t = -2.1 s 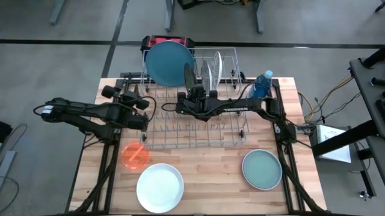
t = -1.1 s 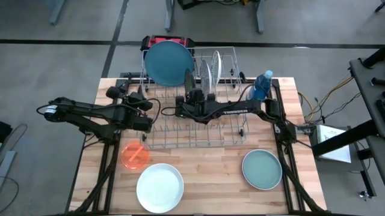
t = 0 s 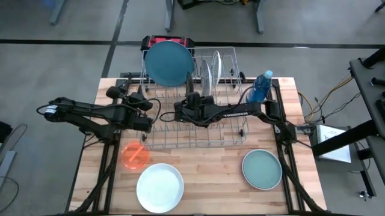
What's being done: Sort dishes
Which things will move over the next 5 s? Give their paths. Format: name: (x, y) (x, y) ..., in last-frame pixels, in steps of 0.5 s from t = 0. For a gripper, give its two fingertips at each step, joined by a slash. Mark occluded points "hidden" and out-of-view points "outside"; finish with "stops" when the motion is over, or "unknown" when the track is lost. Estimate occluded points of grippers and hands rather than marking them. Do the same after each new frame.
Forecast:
robot's left gripper: (130, 80)/(140, 84) (130, 80)/(140, 85) (130, 80)/(140, 86) (130, 81)/(140, 86) (135, 86)/(143, 93) (150, 111)/(154, 122) (152, 153)/(150, 165) (148, 170)/(148, 178) (148, 173)/(148, 179) (147, 175)/(147, 181) (149, 179)/(149, 185)
robot's right gripper: (186, 97)/(195, 95) (185, 101)/(194, 99) (189, 105)/(199, 102) (188, 110)/(198, 106) (203, 110)/(211, 103) (214, 132)/(219, 124) (212, 167)/(215, 159) (210, 180)/(214, 173) (198, 187)/(202, 180) (189, 185)/(194, 179) (182, 186)/(187, 180)

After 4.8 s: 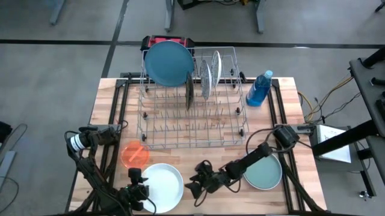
large white plate: (160, 188) (161, 187) (161, 186) (161, 186) (162, 187) (163, 189) (166, 184) (167, 177) (164, 177) (163, 179) (165, 181)
robot's left gripper: (148, 179)/(149, 185) (150, 179)/(150, 185) (151, 178)/(152, 184) (153, 178)/(154, 184) (156, 179)/(157, 185) (152, 175)/(154, 182) (143, 173)/(146, 179) (143, 168)/(146, 174) (148, 173)/(150, 179) (150, 174)/(151, 176) (152, 174)/(153, 175)
robot's right gripper: (185, 185)/(190, 179) (177, 187)/(182, 181) (177, 186)/(181, 180) (174, 177)/(178, 172) (174, 170)/(174, 170) (175, 169)/(175, 168) (175, 162)/(176, 162) (180, 162)/(180, 161) (173, 167)/(173, 166) (173, 167)/(173, 167) (175, 180)/(177, 172)

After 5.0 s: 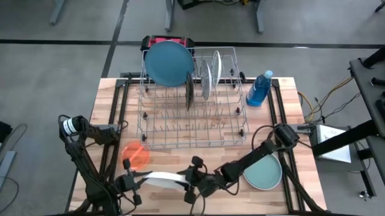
large white plate: (165, 181) (164, 179) (170, 178) (186, 192) (217, 204) (221, 152) (225, 99) (212, 65) (184, 53) (165, 59) (157, 79)
robot's left gripper: (152, 174)/(153, 175) (153, 179)/(153, 180) (153, 177)/(155, 188) (149, 182)/(150, 195) (149, 176)/(151, 187) (148, 166)/(151, 176) (150, 143)/(154, 152) (142, 120)/(148, 129) (135, 110)/(140, 120) stops
robot's right gripper: (175, 180)/(177, 172) (174, 178)/(174, 174) (179, 169)/(179, 167) (186, 184)/(185, 182) outside (207, 208)/(206, 206) (239, 102)/(241, 101) (221, 71)/(222, 70) (197, 49)/(199, 47) (178, 55)/(179, 53) (165, 76)/(165, 73)

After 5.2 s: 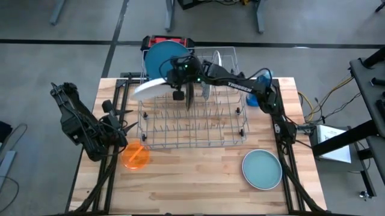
large white plate: (155, 89) (155, 93) (156, 104) (156, 107) (159, 111) (160, 113) (161, 116) (160, 117) stops
robot's right gripper: (162, 82)/(162, 79) (162, 87)/(161, 85) (162, 97)/(161, 95) (158, 93)/(157, 91) (163, 99)/(162, 98) (165, 103)/(164, 101) (165, 106)/(164, 104) (165, 106)/(161, 101) (162, 102)/(160, 98) (161, 98)/(159, 92) (167, 100)/(164, 92)

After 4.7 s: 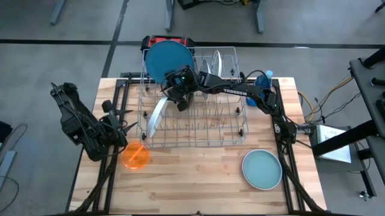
light teal plate: (262, 169) (262, 169) (262, 169) (262, 169) (262, 169) (262, 169) (262, 169) (262, 169) (259, 164) (248, 161) (247, 161)
robot's left gripper: (133, 111)/(138, 122) (133, 111)/(138, 122) (134, 116)/(138, 126) (135, 137)/(137, 148) (133, 146)/(135, 156) (143, 149)/(144, 160) (147, 144)/(149, 155) (148, 139)/(150, 150) (148, 139)/(150, 151) (148, 141)/(151, 152) (153, 150)/(153, 162)
robot's right gripper: (164, 98)/(161, 92) (169, 100)/(166, 92) (178, 95)/(175, 85) (195, 97)/(194, 90) (219, 114)/(219, 112) (238, 141)/(238, 140) (244, 168)/(246, 164) (244, 181)/(247, 175) (244, 179)/(246, 175) stops

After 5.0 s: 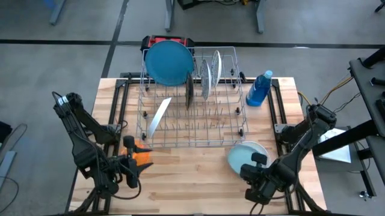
light teal plate: (247, 161) (223, 159) (203, 158) (197, 158) (192, 158) (187, 154) (182, 149) (178, 151) (179, 153) stops
robot's left gripper: (153, 150)/(153, 162) (165, 156)/(166, 166) (170, 153)/(171, 162) (176, 151)/(176, 160) (180, 150)/(179, 159) (179, 160)/(178, 161) (177, 159)/(177, 160) (173, 161)/(173, 162) (172, 162)/(171, 162) (175, 163)/(175, 162) (176, 163)/(175, 163)
robot's right gripper: (244, 177)/(244, 177) (222, 178)/(222, 178) (213, 179)/(213, 179) (208, 178)/(208, 178) (202, 180)/(202, 180) (196, 169)/(196, 169) (204, 168)/(203, 161) (218, 169)/(218, 159) (211, 142)/(215, 134) (196, 149)/(198, 138) (187, 154)/(187, 148)

